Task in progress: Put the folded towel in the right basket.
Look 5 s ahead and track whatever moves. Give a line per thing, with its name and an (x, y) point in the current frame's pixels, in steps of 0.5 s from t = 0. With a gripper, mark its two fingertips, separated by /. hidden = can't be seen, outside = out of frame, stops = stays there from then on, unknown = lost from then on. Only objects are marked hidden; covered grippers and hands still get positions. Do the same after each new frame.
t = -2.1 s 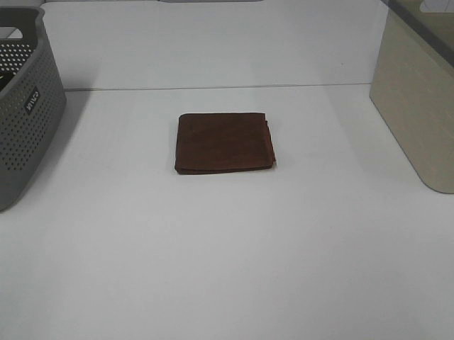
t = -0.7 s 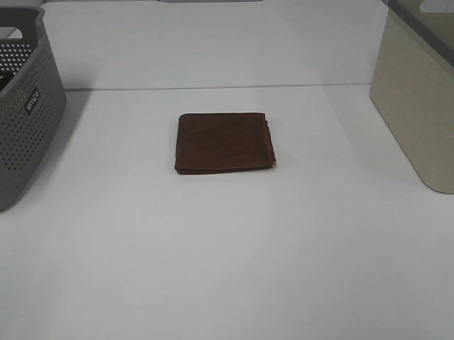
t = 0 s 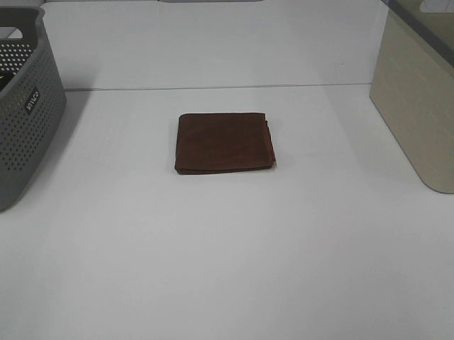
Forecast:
black robot gripper: outside outside outside outside outside (394, 10)/(441, 22) (324, 56)/(364, 65) (262, 122)/(295, 133) (249, 133)/(278, 145) (246, 138)/(267, 145) (246, 144)/(255, 144)

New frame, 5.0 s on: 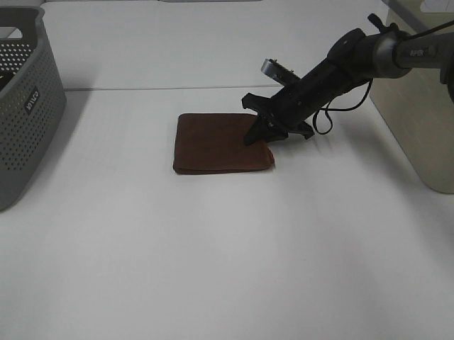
folded brown towel: (223, 143) (261, 100) (328, 13) (438, 25) hidden hidden hidden hidden hidden hidden hidden
black robot gripper: (246, 144)/(255, 144) (258, 86)/(264, 86) outside outside outside outside (436, 12)/(453, 24) outside outside outside outside

